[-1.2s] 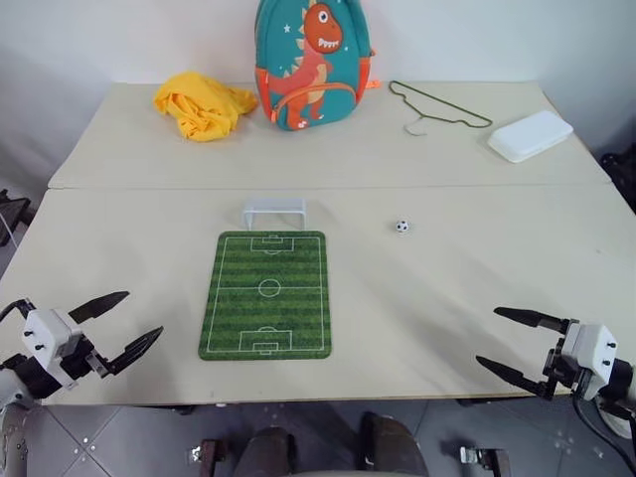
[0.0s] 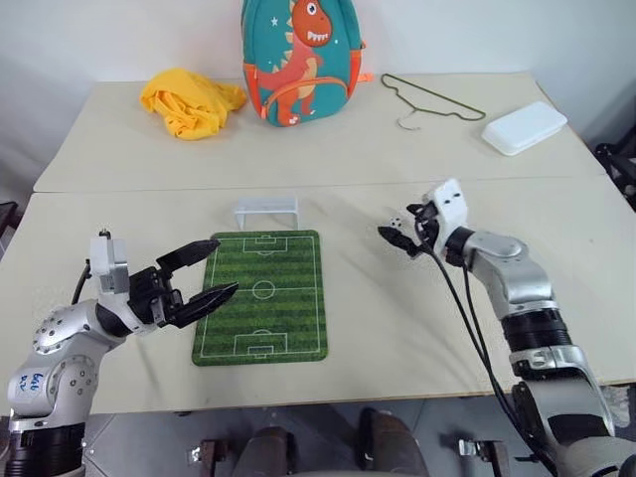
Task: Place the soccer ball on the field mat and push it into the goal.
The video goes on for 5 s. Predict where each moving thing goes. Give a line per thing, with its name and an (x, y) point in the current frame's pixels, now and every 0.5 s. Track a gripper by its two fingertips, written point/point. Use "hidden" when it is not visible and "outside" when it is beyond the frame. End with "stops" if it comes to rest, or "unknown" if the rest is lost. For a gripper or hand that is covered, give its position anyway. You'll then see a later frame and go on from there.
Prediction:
small soccer ball: (396, 223) (367, 223) (310, 262) (278, 314) (258, 343) (256, 339) (256, 338) (256, 339) (259, 310) (270, 251) (280, 211)
left gripper: (220, 241)/(238, 283) (209, 259)/(227, 303) (188, 293)/(204, 338) (176, 316)/(192, 363) (169, 327)/(186, 375) (171, 322)/(189, 369) (167, 327)/(183, 374) (156, 335)/(171, 382) (156, 327)/(174, 372) (158, 295)/(184, 331) (158, 267)/(192, 296)
right gripper: (406, 208)/(378, 229) (365, 214)/(351, 231) (302, 255)/(301, 269) (269, 307)/(268, 324) (247, 332)/(247, 359) (247, 314)/(246, 356) (253, 325)/(253, 355) (247, 366)/(247, 371) (248, 327)/(248, 332) (296, 299)/(296, 304) (336, 300)/(335, 304)

